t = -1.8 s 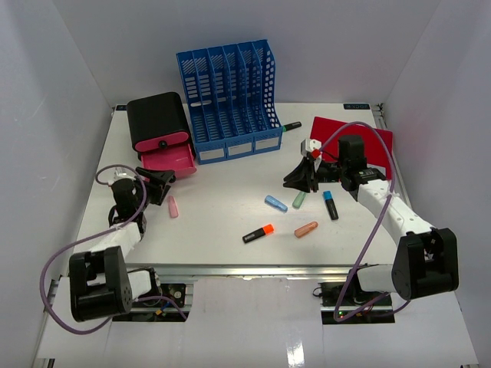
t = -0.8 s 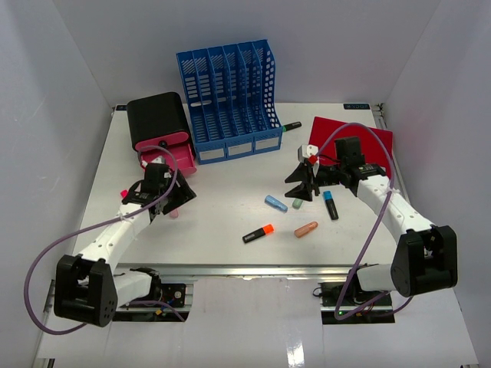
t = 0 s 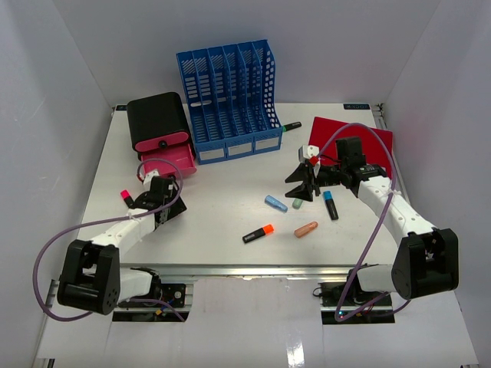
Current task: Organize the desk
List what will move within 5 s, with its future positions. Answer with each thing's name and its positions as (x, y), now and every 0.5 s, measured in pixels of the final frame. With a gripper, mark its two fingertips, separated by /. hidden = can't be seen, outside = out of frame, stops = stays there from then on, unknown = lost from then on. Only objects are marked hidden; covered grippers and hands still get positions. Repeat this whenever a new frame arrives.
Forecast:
translucent pink correction tape: hidden (173, 206) (175, 205) (173, 189) (172, 173) (170, 159) (171, 159) (171, 159) (171, 159) hidden hidden
robot's left gripper: (164, 215)/(180, 206) (166, 209)/(177, 204) (172, 206)/(178, 202) (175, 176)/(179, 171) (164, 161)/(166, 155) (159, 161)/(161, 147) (160, 152)/(168, 137) (161, 173)/(178, 168) (157, 183)/(176, 179) (153, 186)/(172, 180) (143, 194)/(163, 186)
robot's right gripper: (284, 194)/(284, 181) (284, 195)/(284, 181) (284, 195)/(284, 182) (284, 195)/(284, 182) (284, 195)/(284, 182) (284, 194)/(284, 181) (278, 193)/(282, 177) (271, 212)/(279, 196) (271, 206)/(273, 201) (212, 175)/(211, 168) (169, 152)/(169, 145)

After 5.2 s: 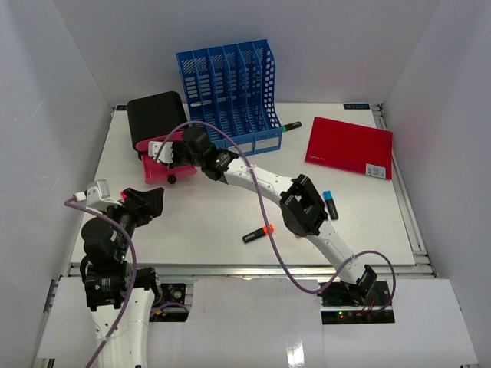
translucent green correction tape: hidden hidden hidden (300, 198) (300, 198) (300, 198) hidden hidden (208, 164) (183, 162) (168, 160)
robot's left gripper: (141, 195)/(161, 187) (144, 198)/(163, 191) (175, 203)/(187, 197) (224, 207)/(238, 204) (287, 182)/(303, 186) (296, 188)/(311, 195) (293, 193)/(305, 200) (294, 197)/(300, 201) (253, 190)/(260, 190) (168, 152)/(171, 146) (162, 159)/(163, 152)
robot's right gripper: (167, 153)/(168, 147) (170, 168)/(172, 152) (220, 151)/(223, 133) (314, 163)/(324, 153) (338, 161)/(349, 153) (339, 162)/(348, 153) (338, 162)/(348, 154) (338, 164)/(347, 155) (337, 164)/(346, 155) (332, 166)/(341, 158) (331, 166)/(340, 158)

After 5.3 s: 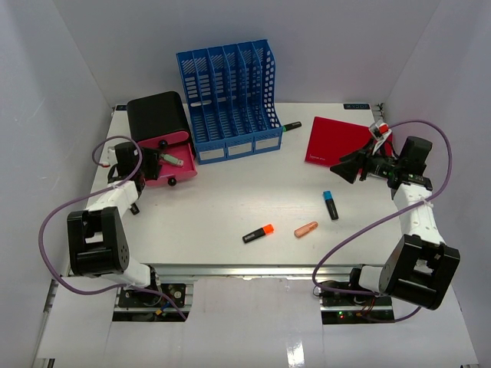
translucent orange correction tape: (306, 229) (306, 229) (306, 229) hidden (305, 228) (305, 227) (225, 166) (177, 159) hidden (163, 176) (163, 176)
robot's left gripper: (160, 164)/(162, 149) (159, 159)/(164, 143) (174, 188)/(186, 182) (170, 191)/(184, 188) (170, 191)/(184, 189) (169, 190)/(184, 189) (162, 189)/(178, 186) (143, 195)/(159, 185) (143, 196)/(159, 185) (143, 196)/(159, 185) (139, 194)/(156, 184)
robot's right gripper: (330, 167)/(339, 158) (304, 190)/(309, 174) (311, 242)/(300, 222) (309, 251)/(300, 235) (307, 238)/(299, 220) (303, 231)/(301, 225) (234, 176)/(233, 170) (178, 163)/(178, 156) (164, 164)/(167, 147) (168, 180)/(165, 173) (184, 206)/(183, 206)

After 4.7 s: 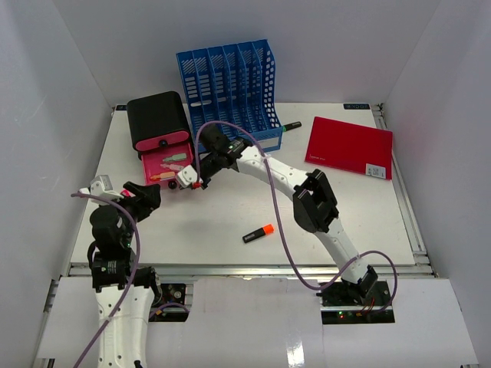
translucent pink correction tape: (173, 166) (173, 166) (172, 164) (170, 155) hidden hidden hidden hidden hidden hidden hidden
translucent orange correction tape: (163, 176) (163, 176) (162, 173) (160, 162) hidden hidden hidden hidden hidden hidden hidden
pink drawer with black knob: (169, 166) (169, 166) (168, 164) (166, 154) (165, 147) stops
robot's left gripper: (141, 194)/(157, 184) (136, 197)/(153, 186) (130, 198)/(147, 187) (130, 198)/(146, 187) (131, 198)/(147, 186) (149, 196)/(163, 185) (166, 196)/(175, 182) (171, 185)/(174, 175) (169, 171)/(171, 164) (168, 166)/(170, 157) (169, 164)/(169, 158)
robot's right gripper: (179, 190)/(179, 189) (181, 202)/(181, 202) (174, 188)/(174, 187) (164, 169)/(164, 169) (164, 152)/(164, 152) (181, 153)/(181, 153) (183, 158)/(182, 154) (265, 168)/(265, 163) (276, 173)/(276, 167) stops

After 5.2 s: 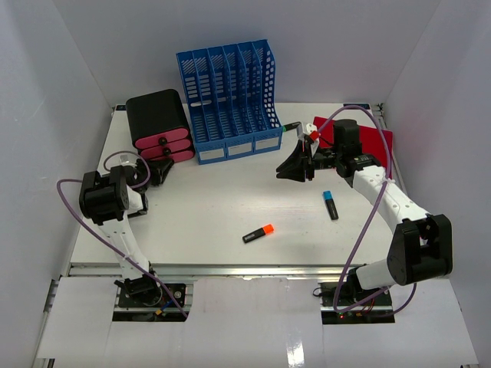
pink drawer with black knob: (168, 155) (171, 164) (173, 173) stops
black highlighter with orange cap: (258, 234) (258, 234) (258, 234) (258, 234) (258, 233) (243, 213) (192, 182) hidden (173, 170) stops
robot's left gripper: (169, 165)/(170, 159) (175, 191)/(175, 185) (172, 193)/(174, 180) (162, 189)/(170, 178) (149, 199)/(162, 186) (144, 198)/(157, 185) (142, 207)/(154, 191) (138, 209)/(150, 192) (137, 215)/(149, 197) (124, 208)/(139, 192) (120, 203)/(135, 192)
robot's right gripper: (276, 175)/(275, 170) (276, 176)/(276, 171) (279, 198)/(276, 180) (265, 246)/(250, 226) (259, 244)/(249, 228) (252, 230)/(248, 224) (172, 171)/(170, 163) (168, 172)/(167, 165) (178, 184)/(176, 164) (242, 188)/(240, 165) (277, 193)/(276, 169)

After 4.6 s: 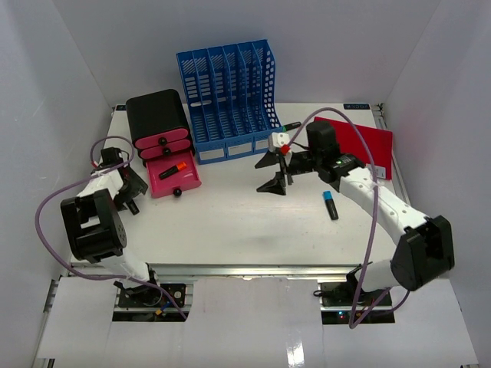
black highlighter with pink cap: (130, 202) (130, 202) (142, 201) (161, 189) (174, 178) (179, 179) stops
black highlighter with blue cap: (331, 205) (331, 205) (331, 205) (331, 205) (331, 205) (331, 205) (331, 205) (331, 205) (282, 188) hidden hidden
robot's left gripper: (125, 207)/(141, 193) (121, 199)/(129, 193) (130, 198)/(136, 194) (154, 182)/(156, 176) (164, 173)/(164, 164) (161, 169)/(162, 153) (157, 160)/(168, 152) (156, 168)/(170, 164) (158, 172)/(171, 166) (146, 181)/(163, 174) (143, 185)/(161, 177)
robot's right gripper: (256, 189)/(254, 167) (279, 193)/(278, 170) (280, 193)/(279, 170) (284, 188)/(285, 166) (289, 185)/(291, 166) (295, 182)/(303, 167) (317, 197)/(336, 189) (327, 201)/(333, 199) (281, 191)/(284, 184) (187, 160)/(187, 153) (166, 174)/(167, 164)

